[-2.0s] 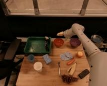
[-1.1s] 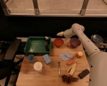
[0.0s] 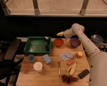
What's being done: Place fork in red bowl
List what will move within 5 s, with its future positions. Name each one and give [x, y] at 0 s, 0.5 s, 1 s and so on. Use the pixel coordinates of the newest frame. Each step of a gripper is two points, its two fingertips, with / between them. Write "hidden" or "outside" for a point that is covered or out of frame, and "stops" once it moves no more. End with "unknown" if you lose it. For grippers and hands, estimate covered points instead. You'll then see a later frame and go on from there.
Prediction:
robot's right gripper: [64, 42]/[57, 36] [64, 42]/[57, 37] [66, 46]/[58, 41] [68, 54]/[59, 48] [70, 60]/[60, 55] [70, 60]/[60, 55] [67, 61]/[56, 58] [67, 64]/[56, 62] [66, 65]/[55, 63] [65, 64]/[55, 63] [61, 64]/[57, 63]

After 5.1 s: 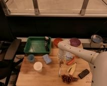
metal fork: [60, 69] [59, 69] [59, 67] [60, 62] [61, 55] [60, 47] [62, 39] [62, 36] [61, 38] [60, 40] [59, 41]
robot's right gripper: [61, 64]/[58, 63] [60, 63]/[59, 63] [61, 60]/[61, 60] [63, 57]/[63, 57] [65, 52]/[64, 51] [64, 45]/[64, 44] [63, 36]/[63, 35] [64, 33]/[63, 33] [62, 35]/[61, 35] [61, 39]/[60, 37] [61, 39]/[60, 37]

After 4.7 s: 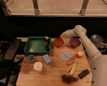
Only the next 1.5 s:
robot's right gripper: [61, 39]/[60, 37] [61, 39]/[60, 37] [60, 40]/[59, 38] [62, 42]/[58, 36]

